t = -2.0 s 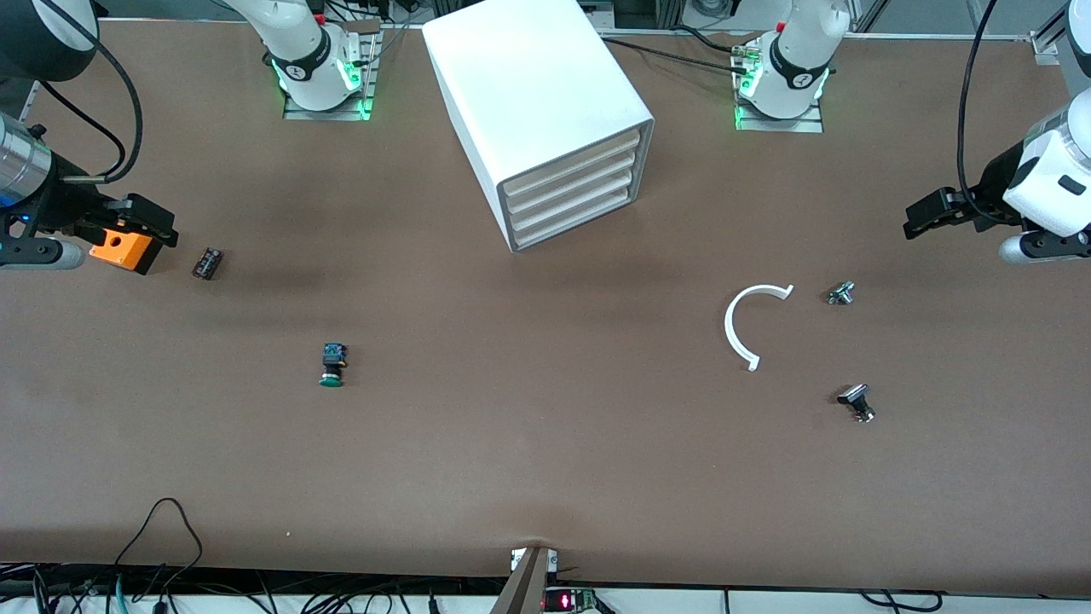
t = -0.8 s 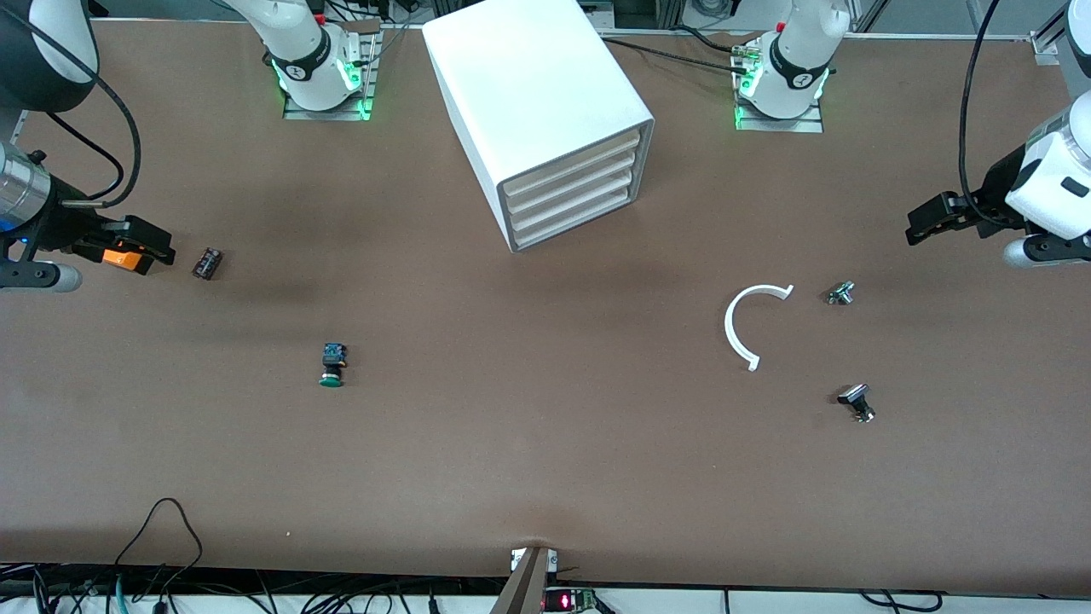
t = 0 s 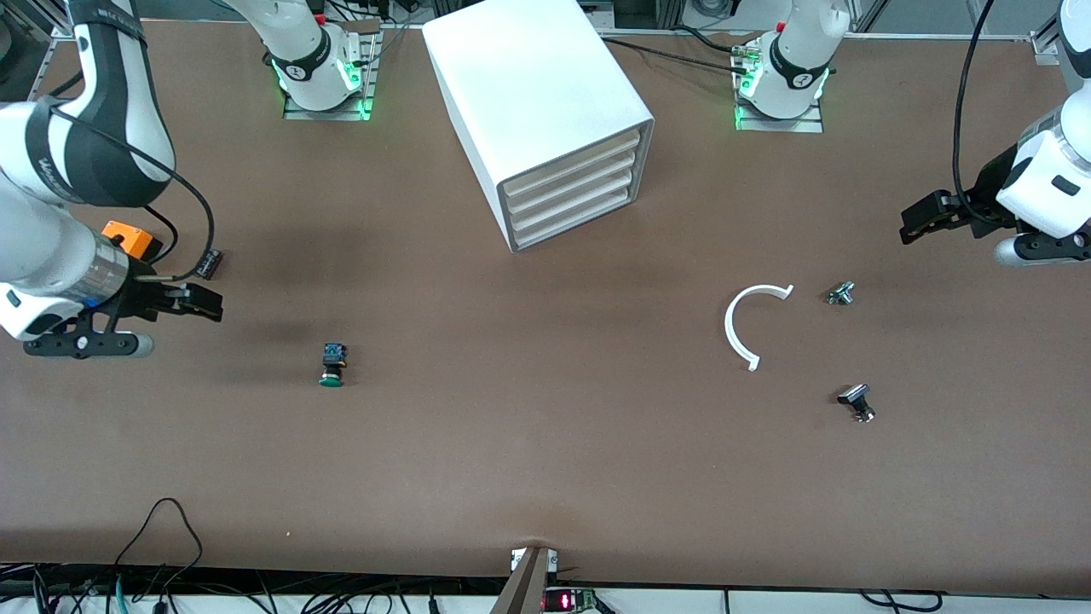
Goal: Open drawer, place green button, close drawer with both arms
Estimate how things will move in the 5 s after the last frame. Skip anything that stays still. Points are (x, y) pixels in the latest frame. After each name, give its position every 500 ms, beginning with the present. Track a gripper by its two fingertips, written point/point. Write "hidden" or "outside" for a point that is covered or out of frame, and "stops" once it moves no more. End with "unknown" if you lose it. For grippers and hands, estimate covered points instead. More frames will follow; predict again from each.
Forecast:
green push button: (332, 363) (332, 363) (332, 363) (332, 363) (332, 363) (334, 363) (340, 363) (341, 378) (345, 402) (384, 396) (433, 374)
white drawer: (551, 164) (551, 164) (551, 164) (551, 164) (551, 164) (551, 164) (551, 164) (551, 164) (551, 164) (570, 188) (593, 224)
robot's left gripper: (904, 238)/(970, 232) (893, 226)/(958, 221) (832, 237)/(891, 237) (732, 234)/(775, 236) (673, 223)/(700, 232) (618, 214)/(638, 231) (594, 192)/(607, 206) (586, 185)/(595, 194) (581, 184)/(584, 187) (603, 213)/(606, 216) (632, 254)/(635, 257)
robot's right gripper: (157, 314)/(216, 315) (217, 352)/(270, 351) (310, 365)/(356, 363) (306, 369)/(351, 372) (302, 361)/(346, 365) (309, 350)/(351, 354) (331, 351)/(350, 352) (335, 364)/(355, 365) (331, 395)/(353, 391) (369, 395)/(391, 386) (413, 376)/(434, 362)

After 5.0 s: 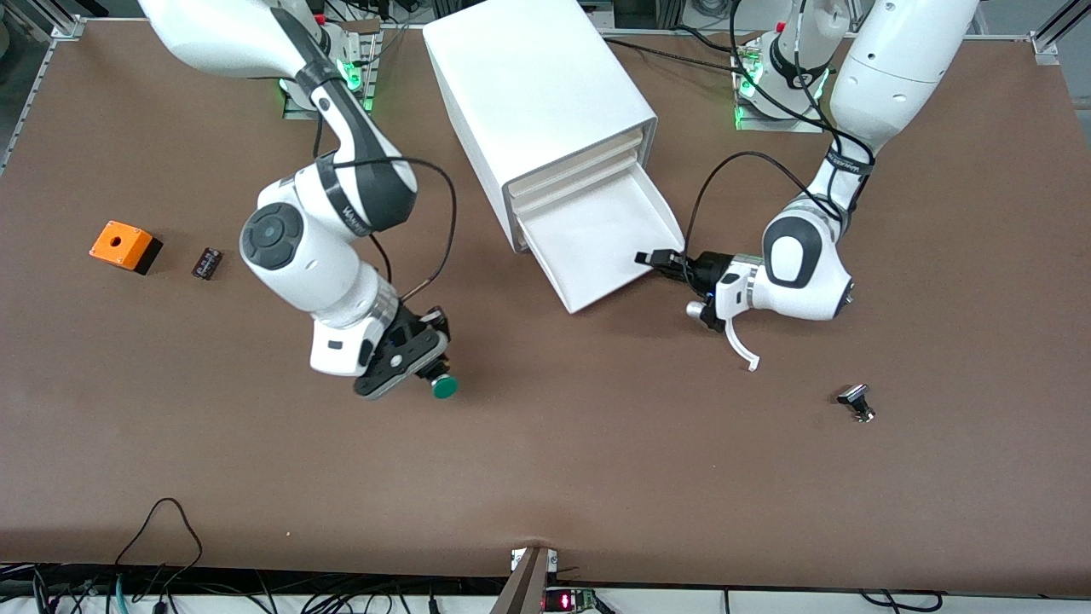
green push button: (436, 372) (545, 304) (575, 275) (606, 238) (612, 224) (606, 231) stops
robot's left gripper: (634, 257)/(638, 260) (649, 275)/(664, 285) (721, 295)/(749, 321) (833, 295)/(877, 329) (910, 252)/(973, 278) (897, 239)/(966, 252) (901, 239)/(973, 250) (901, 241)/(971, 250) (902, 241)/(971, 249) (910, 247)/(977, 253) (880, 262)/(944, 271)
robot's right gripper: (419, 374)/(439, 360) (524, 313)/(540, 294) (558, 283)/(569, 263) (587, 256)/(589, 237) (597, 244)/(594, 227) (591, 249)/(587, 233) (593, 257)/(587, 231) (607, 261)/(608, 220) (557, 275)/(588, 232) (447, 301)/(507, 290) (313, 321)/(371, 333)

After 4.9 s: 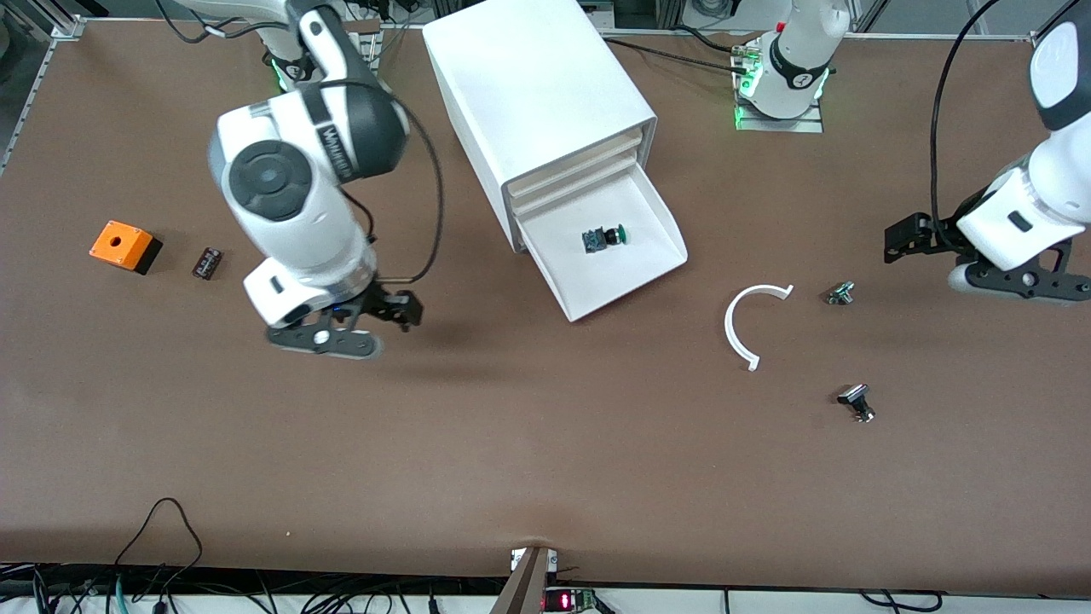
white drawer: (598, 234) (598, 234) (598, 234) (598, 234) (598, 234) (596, 230) (576, 201) (556, 171) (551, 164) stops
robot's left gripper: (887, 257)/(953, 266) (848, 283)/(907, 291) (785, 297)/(837, 297) (715, 315)/(762, 303) (648, 328)/(689, 311) (628, 323)/(668, 306) (612, 281)/(653, 266) (581, 237)/(622, 223) (573, 210)/(614, 197) (589, 234)/(631, 220) (676, 296)/(722, 289)
robot's right gripper: (342, 318)/(401, 326) (210, 307)/(269, 322) (110, 285)/(176, 289) (96, 269)/(164, 273) (80, 260)/(147, 266) (96, 262)/(163, 266) (97, 263)/(164, 266) (88, 265)/(156, 264) (90, 265)/(158, 264) (79, 250)/(148, 249) (84, 248)/(153, 247)

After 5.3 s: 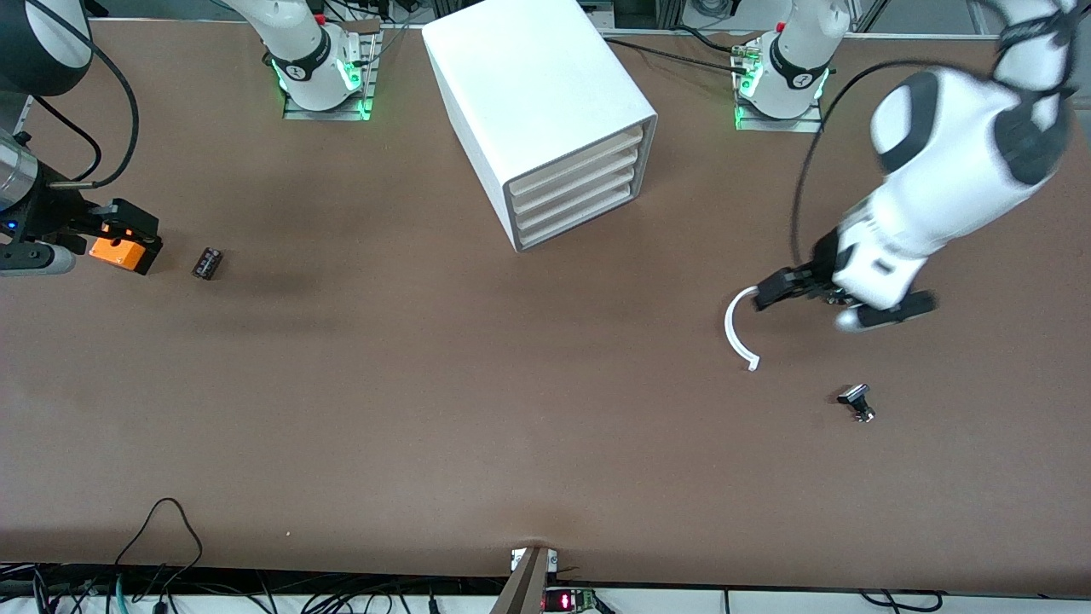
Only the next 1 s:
robot's left gripper: (755, 304)/(802, 294) (854, 253)/(914, 240) (871, 251)/(935, 243)

